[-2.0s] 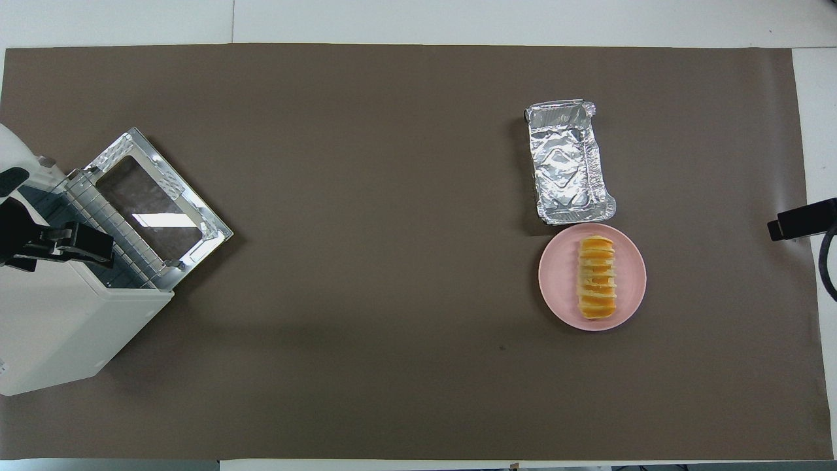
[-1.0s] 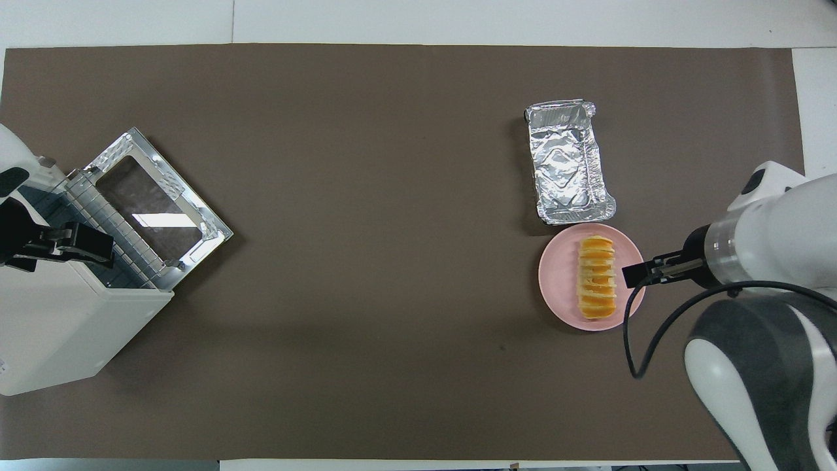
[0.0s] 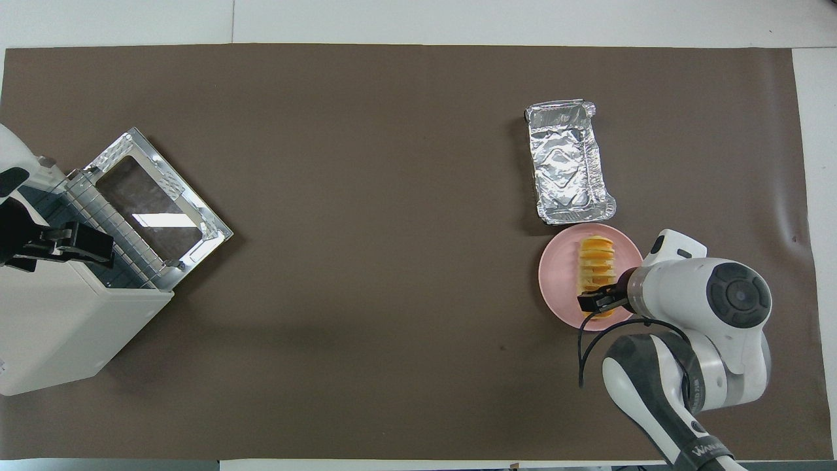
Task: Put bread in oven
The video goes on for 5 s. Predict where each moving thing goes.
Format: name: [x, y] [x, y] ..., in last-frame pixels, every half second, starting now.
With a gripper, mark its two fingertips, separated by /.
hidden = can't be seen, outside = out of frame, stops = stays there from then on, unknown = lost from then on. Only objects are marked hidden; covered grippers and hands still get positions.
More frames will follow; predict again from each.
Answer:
ridged golden bread: [598, 277] [599, 276] [603, 270] [636, 214] [612, 131] [558, 136] [557, 147] [558, 160] stops
robot's right gripper: [631, 280]/[587, 295] [616, 284]/[588, 292] [606, 283]/[599, 285] [639, 231]/[633, 233] [612, 147]/[607, 148] [561, 146]/[556, 147] [557, 158]/[553, 160] [564, 165]/[548, 172] [624, 143]/[578, 161] [639, 138]/[594, 156] [631, 149]/[589, 166]

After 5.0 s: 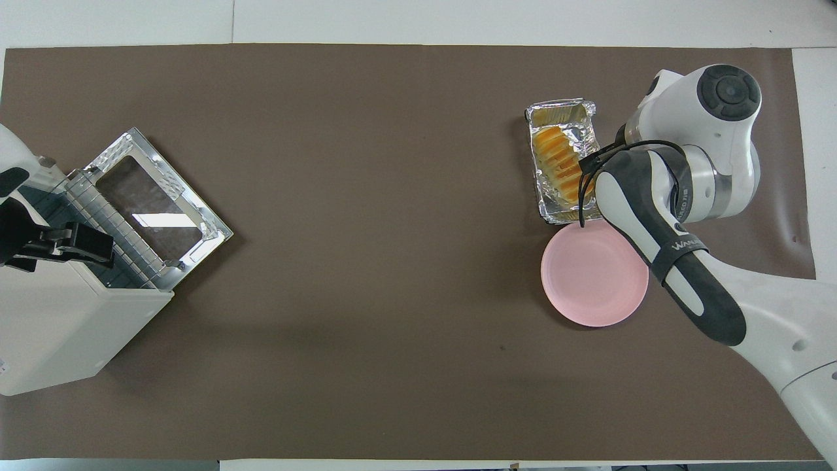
ridged golden bread: [561, 165] [564, 166] [570, 164] [569, 147] [440, 160] [371, 192] [377, 212] stops
foil tray: [569, 162] [572, 162] [578, 160] [573, 142] [442, 155] [369, 190] [375, 209] stops
robot's left gripper: [105, 260]/[31, 264] [105, 260]/[31, 264] [105, 260]/[31, 264] [105, 260]/[31, 264] [105, 260]/[31, 264] [105, 260]/[31, 264] [105, 260]/[31, 264] [105, 260]/[31, 264] [105, 260]/[31, 264] [121, 262]/[46, 263] [248, 220]/[179, 217]
robot's right gripper: [631, 149]/[589, 166] [614, 158]/[596, 165] [608, 161]/[607, 162] [611, 144]/[610, 144] [472, 172]/[471, 172] [404, 200]/[403, 200] [411, 219]/[410, 219] [436, 216]/[401, 214] [587, 149]/[529, 146] [725, 144]/[663, 151] [835, 206]/[762, 216]

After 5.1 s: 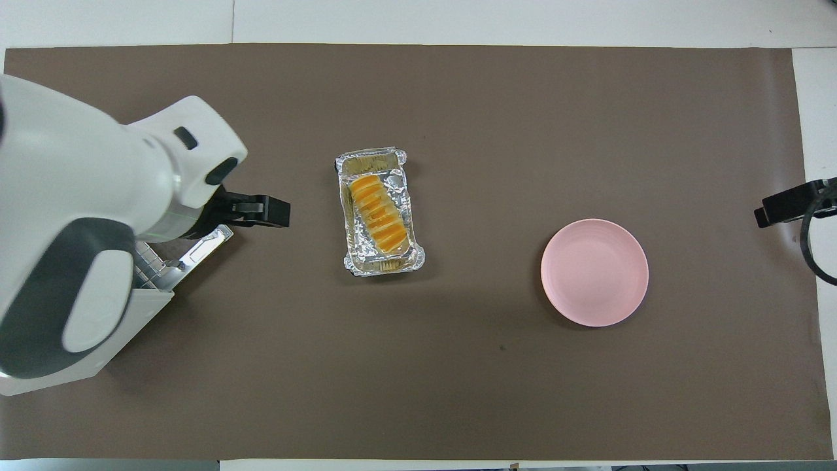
ridged golden bread: [378, 215] [378, 215] [378, 215] [378, 215] [378, 215] [367, 206] [295, 179] [196, 176] [141, 198] [112, 220] [89, 230]
foil tray: [378, 212] [378, 212] [378, 212] [378, 212] [378, 212] [365, 206] [290, 182] [188, 181] [132, 202] [105, 222] [82, 229]
robot's left gripper: [274, 217]/[207, 213] [430, 197]/[375, 197] [440, 198]/[397, 201] [424, 194]/[394, 197] [417, 206]/[401, 208] [396, 202]/[396, 202] [327, 153]/[326, 154] [215, 146]/[214, 146] [155, 172]/[154, 172] [135, 190]/[134, 191] [111, 204]/[111, 204]
robot's right gripper: outside/[764, 217] [827, 185]/[756, 198] stops

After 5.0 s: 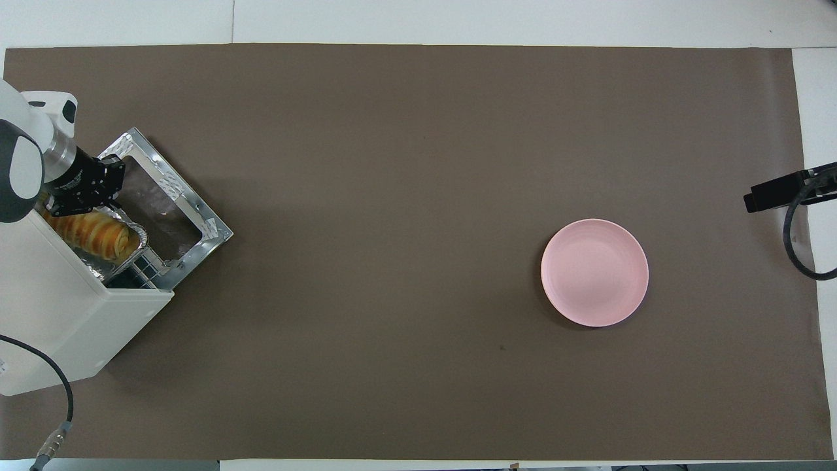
robot's left gripper: [112, 204]/[111, 204] [104, 207]/[103, 208] [110, 203]/[98, 211] [104, 143]/[56, 175] [170, 133]/[119, 160] [115, 195]/[43, 206] [91, 234]/[17, 237] [95, 241]/[20, 242] [94, 244]/[18, 245] [97, 254]/[22, 255] [96, 254]/[21, 255]

